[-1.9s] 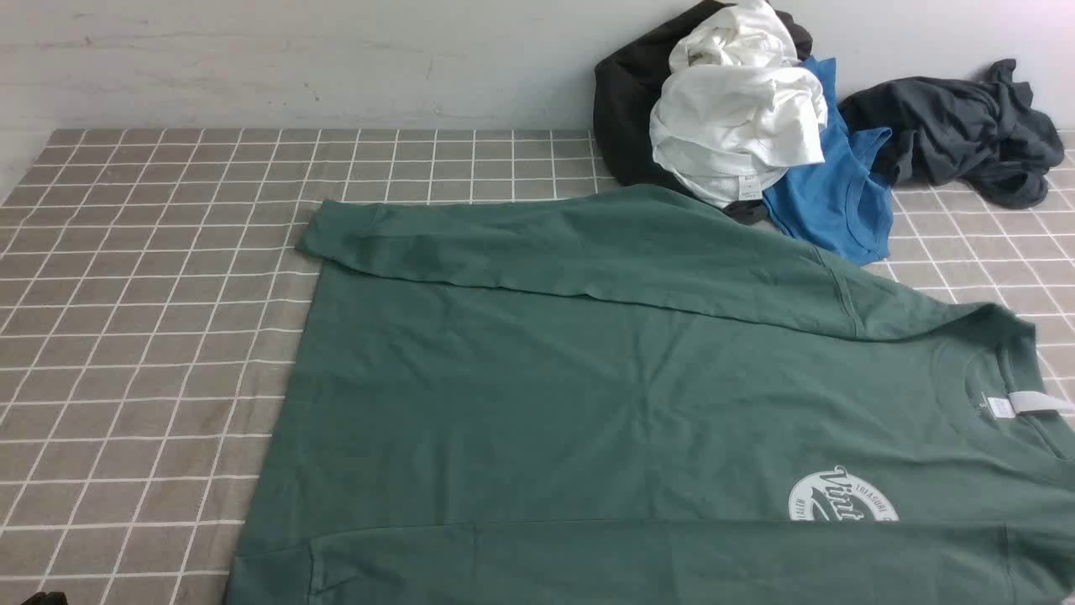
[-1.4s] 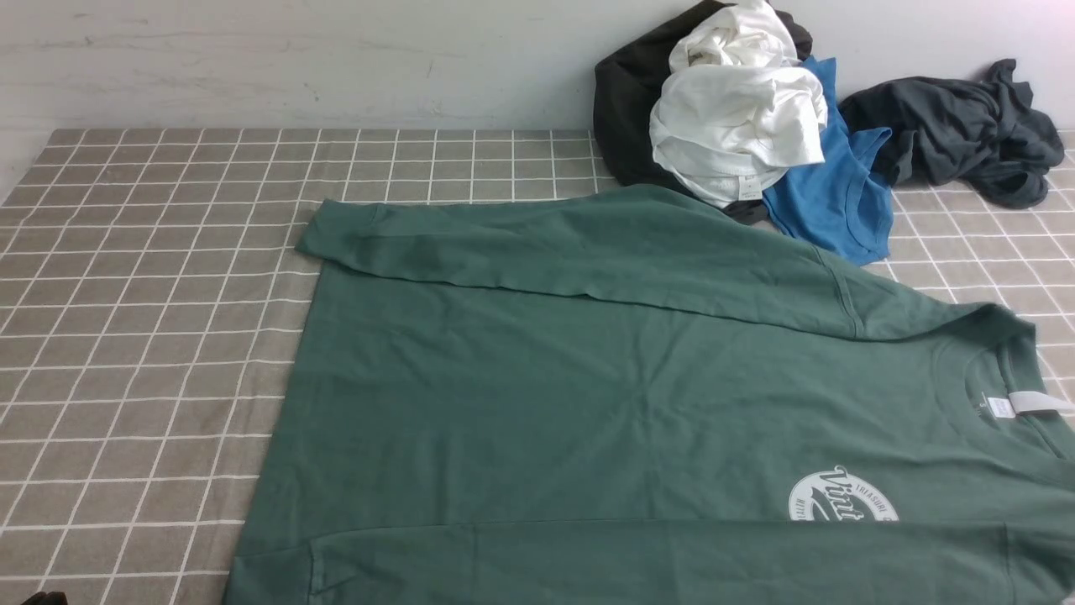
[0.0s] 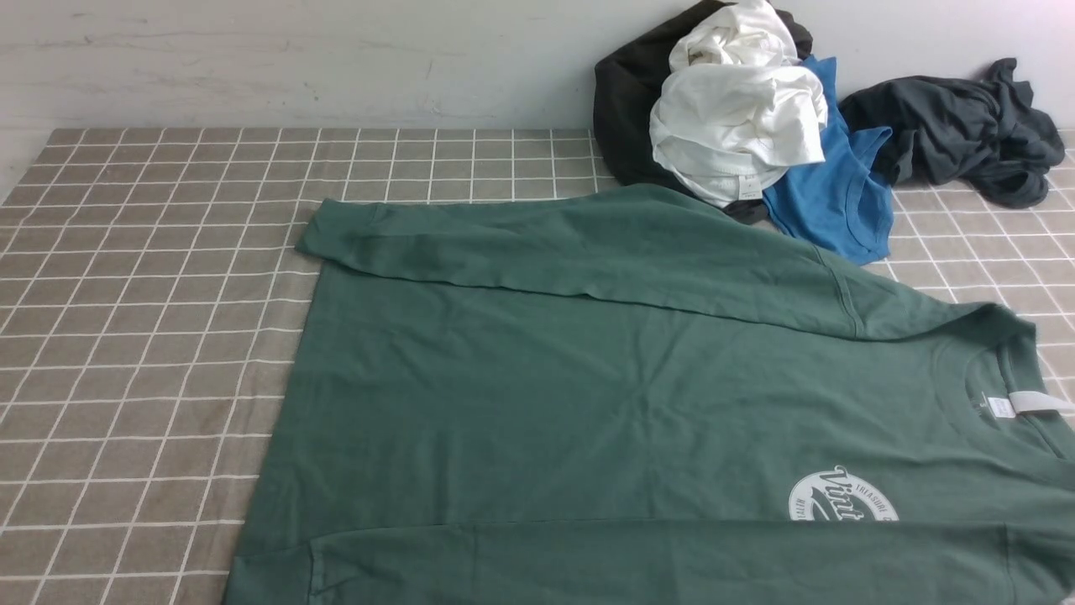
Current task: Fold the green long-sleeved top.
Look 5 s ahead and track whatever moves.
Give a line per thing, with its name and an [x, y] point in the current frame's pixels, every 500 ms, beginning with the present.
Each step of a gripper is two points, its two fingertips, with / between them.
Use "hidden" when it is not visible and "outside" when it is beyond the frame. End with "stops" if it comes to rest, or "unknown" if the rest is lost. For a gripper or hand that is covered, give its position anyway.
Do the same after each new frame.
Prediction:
robot's left gripper: outside [100, 450]/[102, 450] [204, 570]/[254, 569] [231, 591]/[261, 590] [267, 573]/[271, 573] [228, 575]/[267, 572] [234, 587]/[260, 585] [262, 495]/[262, 495] [289, 306]/[290, 306] [296, 197]/[338, 189] [302, 244]/[328, 239]
robot's right gripper: outside outside [900, 479]/[901, 478] [894, 469]/[895, 469] [894, 469]/[895, 469] [893, 461]/[893, 461] [889, 455]/[890, 455] [888, 455]/[888, 455] [890, 455]/[891, 455] [888, 452]/[889, 452] [887, 447]/[888, 447]

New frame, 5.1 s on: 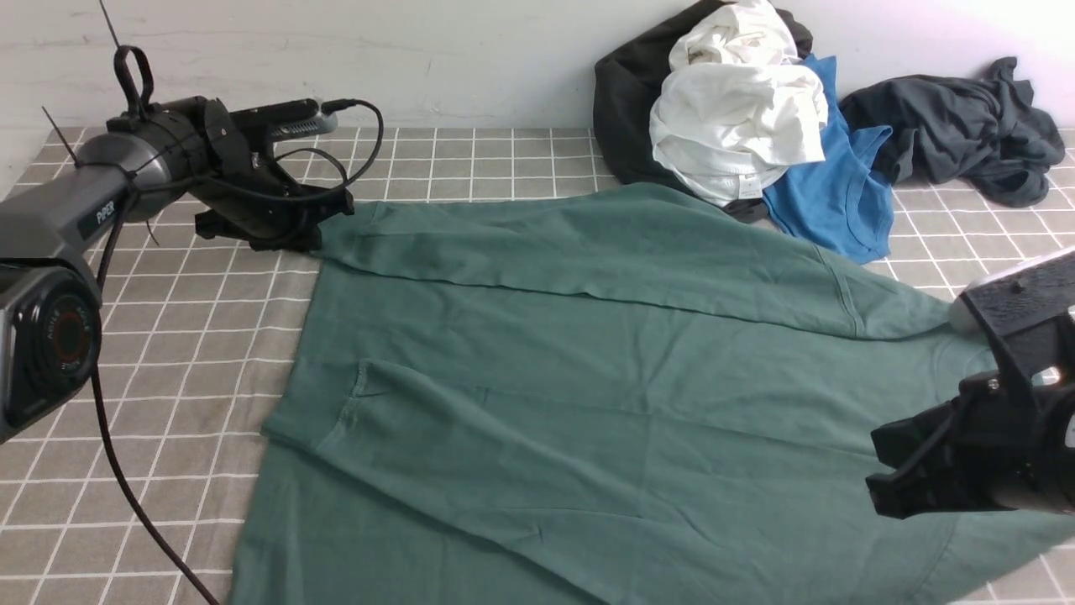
robot's left gripper: [316, 244]/[325, 242] [292, 216]/[294, 216] [257, 373]/[259, 373] [279, 322]/[281, 323] [287, 310]/[289, 310] [279, 326]/[282, 327] [234, 351]/[283, 368] outside outside outside outside
robot's right gripper: [887, 444]/[887, 444] [888, 451]/[889, 451] [888, 448]/[889, 447] [893, 338]/[924, 332] [841, 350]/[870, 345] [903, 287]/[905, 287] [908, 294]/[935, 286] [802, 298]/[819, 286] [806, 275]/[824, 262] [846, 312]/[852, 301] outside/[1015, 532]

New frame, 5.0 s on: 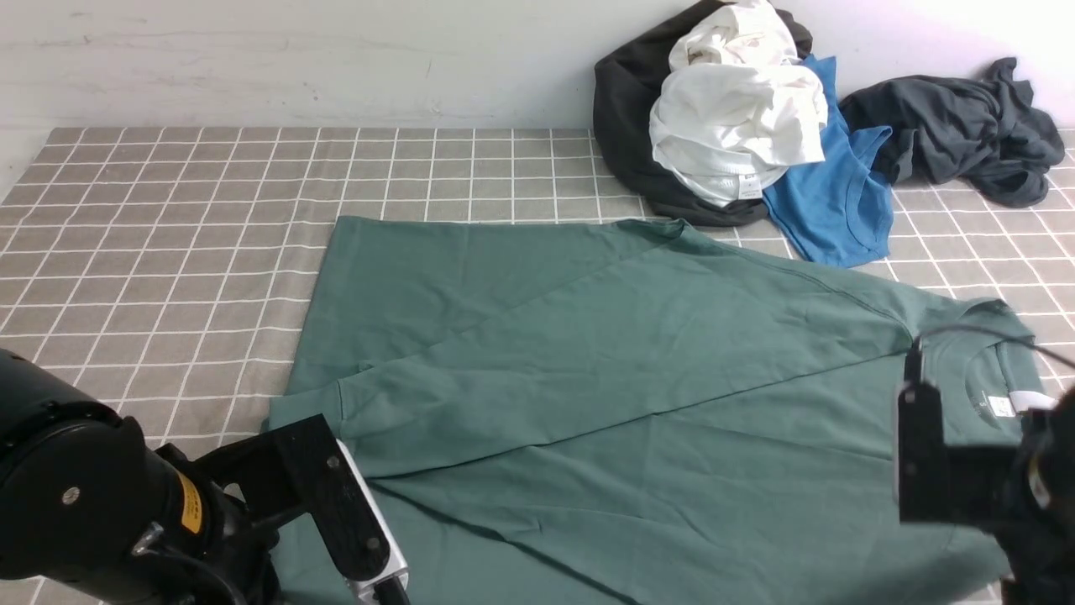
green long-sleeved top: [642, 425] [642, 425] [642, 425] [642, 422] [613, 336] [625, 308] stops
robot's left gripper: outside outside outside [276, 602]/[277, 603] [287, 257]/[289, 257] [348, 189]/[354, 191] [333, 195]/[368, 204] [393, 239]/[393, 239] [313, 20]/[314, 20] [177, 204]/[177, 204] outside
robot's right gripper: outside/[1015, 532] [999, 602]/[996, 585] [995, 593]/[991, 554] [976, 554]/[976, 552] [918, 307]/[918, 305] [825, 236]/[832, 230] [772, 219]/[789, 211] [656, 227]/[656, 227] [717, 173]/[722, 171] [628, 208]/[629, 207] [879, 168]/[916, 160]

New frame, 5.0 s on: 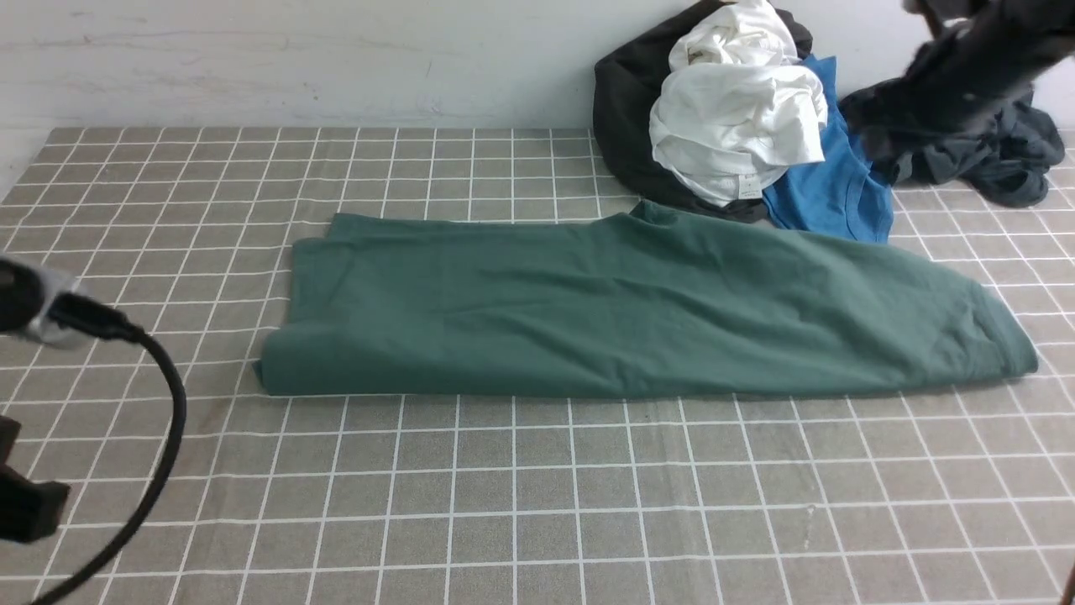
green long-sleeved top: [632, 309] [632, 309] [644, 308] [640, 308] [581, 315] [556, 318] stops
robot's left gripper: outside [80, 461]/[80, 461] [90, 449]/[91, 449] [102, 452]/[103, 452] [110, 447]/[111, 447] [110, 451]/[110, 451] [14, 488]/[15, 489] outside stops
robot's right gripper: [879, 168]/[916, 160] [982, 349]/[1055, 355] [970, 350]/[982, 352] outside [546, 173]/[550, 173] [401, 252]/[411, 250] [435, 257]/[458, 249] [404, 310]/[404, 310] [594, 62]/[594, 62] [720, 407]/[720, 407] outside

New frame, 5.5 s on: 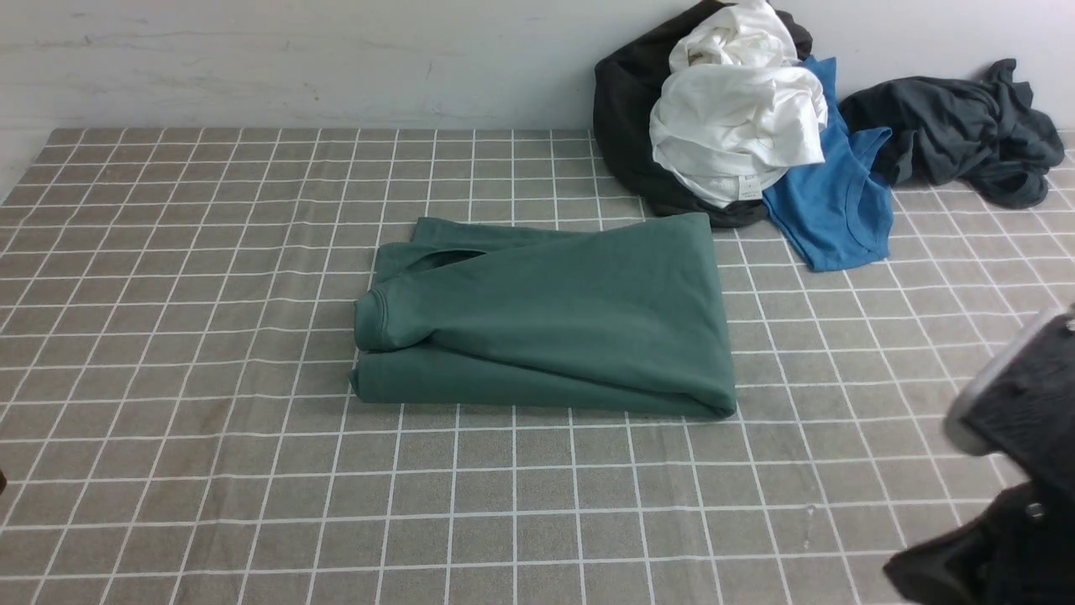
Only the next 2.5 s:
robot's left gripper: outside outside outside outside outside [2, 578]/[2, 578]
robot's right gripper: [902, 591]/[902, 591] outside outside outside stops

